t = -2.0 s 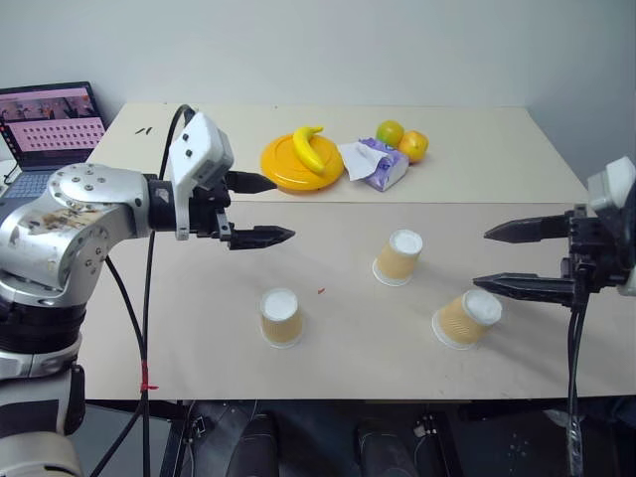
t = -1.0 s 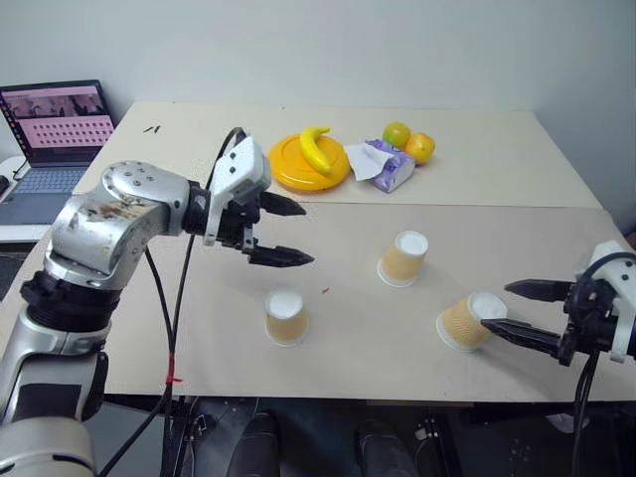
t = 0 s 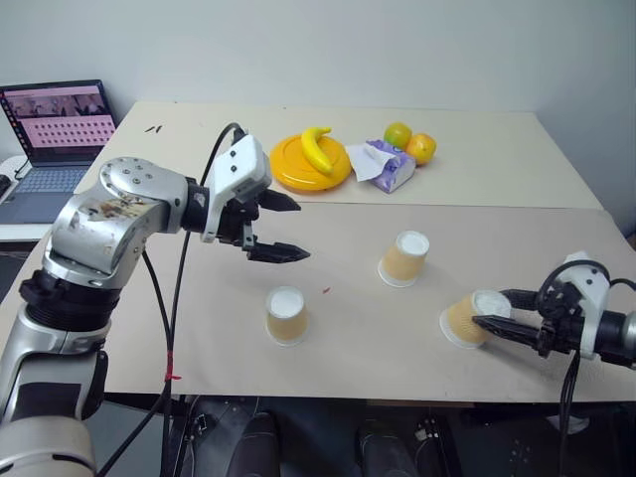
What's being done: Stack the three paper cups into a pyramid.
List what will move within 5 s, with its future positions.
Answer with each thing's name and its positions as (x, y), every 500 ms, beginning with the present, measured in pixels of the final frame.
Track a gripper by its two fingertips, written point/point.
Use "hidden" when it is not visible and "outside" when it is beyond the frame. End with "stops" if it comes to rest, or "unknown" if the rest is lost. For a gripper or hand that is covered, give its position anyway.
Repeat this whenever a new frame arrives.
tan paper cup: (475, 319) (427, 316) (370, 313) (349, 301) (343, 286) (341, 279) stops
tan paper cup: (401, 258) (401, 258) (401, 258) (401, 258) (399, 258) (397, 256) (396, 255) (395, 255) (390, 254) (386, 252) (390, 257)
left gripper: (301, 208)/(310, 254) (300, 207)/(310, 254) (298, 206)/(309, 253) (287, 223)/(298, 269) (287, 224)/(301, 271) (291, 221)/(305, 268) (296, 218)/(310, 265) stops
right gripper: (493, 294)/(472, 319) (441, 288)/(427, 318) (378, 282)/(373, 319) (354, 272)/(350, 307) (346, 258)/(343, 292) (355, 244)/(352, 281) (391, 219)/(384, 258) (433, 220)/(417, 253) (413, 225)/(399, 256) (398, 222)/(387, 253) (395, 228)/(384, 258)

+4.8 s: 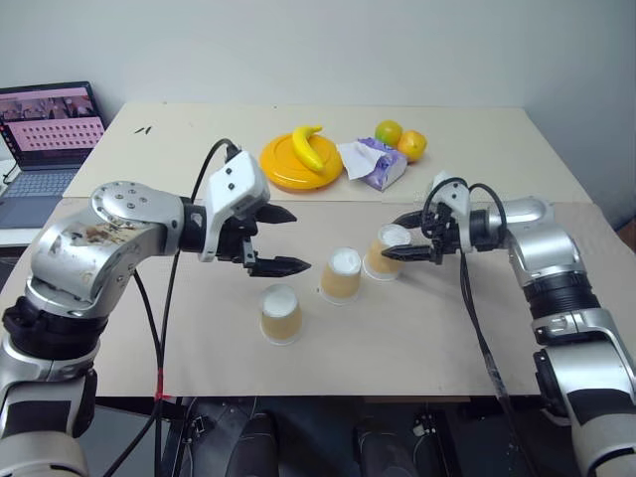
tan paper cup: (387, 252) (395, 265) (404, 277) (385, 286) stops
left gripper: (297, 220)/(311, 265) (301, 220)/(315, 266) (305, 221)/(318, 267) (304, 220)/(317, 267) (304, 220)/(316, 267) (296, 230)/(309, 279) (287, 243)/(300, 294) (270, 265)/(285, 312) (269, 276)/(286, 321) (273, 279)/(292, 320) (281, 271)/(297, 304)
right gripper: (392, 224)/(381, 253) (399, 235)/(390, 265) (406, 246)/(399, 277) (388, 255)/(381, 286) (381, 257)/(375, 295) (389, 249)/(386, 293) (401, 240)/(401, 287) (406, 236)/(408, 286) (411, 233)/(413, 282) (416, 229)/(417, 278) (421, 224)/(419, 274)

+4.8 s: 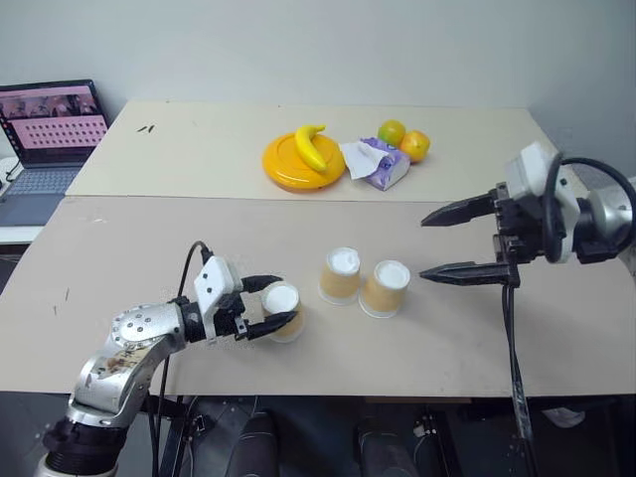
tan paper cup: (283, 312) (283, 313) (282, 314) (282, 314) (283, 314) (286, 294) (299, 211) (336, 235) (367, 253) (377, 249) (384, 248)
left gripper: (283, 279)/(297, 313) (279, 258)/(296, 291) (277, 245)/(297, 279) (288, 262)/(305, 303) (299, 275)/(314, 317) (302, 255)/(314, 285) (315, 163)/(330, 196) (365, 195)/(369, 230) (406, 221)/(402, 256) (414, 217)/(411, 252) (422, 213)/(419, 250)
right gripper: (420, 224)/(419, 274) (421, 224)/(419, 274) (421, 224)/(418, 273) (422, 224)/(418, 273) (423, 224)/(418, 272) (424, 224)/(420, 273) (433, 230)/(426, 278) (460, 244)/(444, 288) (482, 255)/(458, 295) stops

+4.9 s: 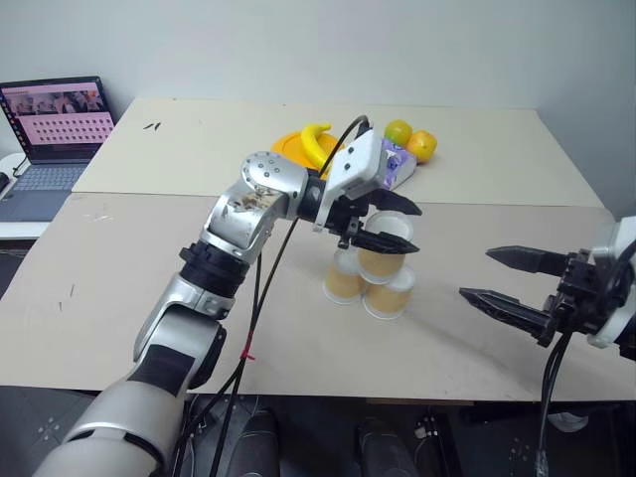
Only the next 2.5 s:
left gripper: (422, 214)/(419, 249) (419, 212)/(418, 254) (416, 211)/(417, 258) (392, 203)/(398, 248) (333, 184)/(349, 226) (305, 200)/(322, 241)
right gripper: (485, 252)/(459, 290) (489, 253)/(463, 291) (493, 253)/(467, 292) (500, 252)/(471, 291) (509, 251)/(477, 287) (518, 250)/(484, 283)

